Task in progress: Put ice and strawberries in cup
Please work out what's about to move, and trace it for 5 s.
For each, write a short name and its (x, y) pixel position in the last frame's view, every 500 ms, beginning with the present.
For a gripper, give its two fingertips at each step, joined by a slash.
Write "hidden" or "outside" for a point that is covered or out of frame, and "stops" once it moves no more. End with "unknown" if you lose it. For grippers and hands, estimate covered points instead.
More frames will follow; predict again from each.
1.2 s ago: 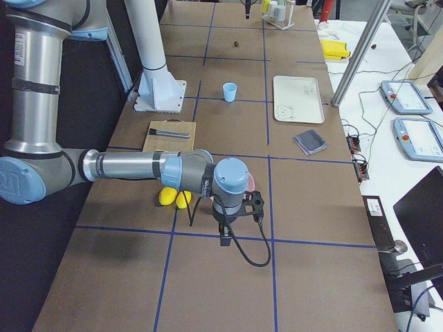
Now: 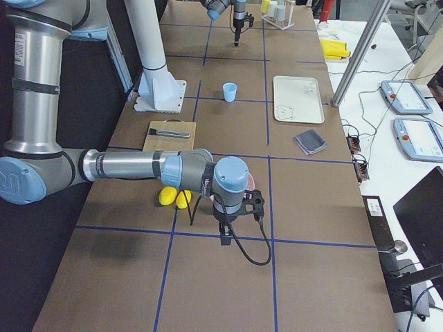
small red strawberry: (236, 44) (236, 44) (235, 44) (235, 41) (234, 42) (232, 46) (231, 55) (231, 71) (231, 77) (231, 80) (231, 82)
robot's left gripper: (238, 40)/(236, 46) (237, 42)/(235, 48) (236, 44)/(235, 47) (235, 43)/(235, 45) (231, 32)/(231, 35) (231, 35)/(231, 38) (231, 57)/(231, 60) (232, 73)/(232, 76) (230, 79)/(230, 82) (230, 78)/(230, 85) (233, 72)/(233, 81)

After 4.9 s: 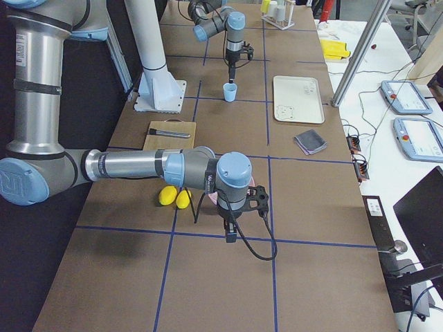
robot's left gripper: (231, 74)/(231, 84) (243, 58)/(241, 67) (259, 29)/(255, 37) (260, 1)/(256, 8) outside outside stops

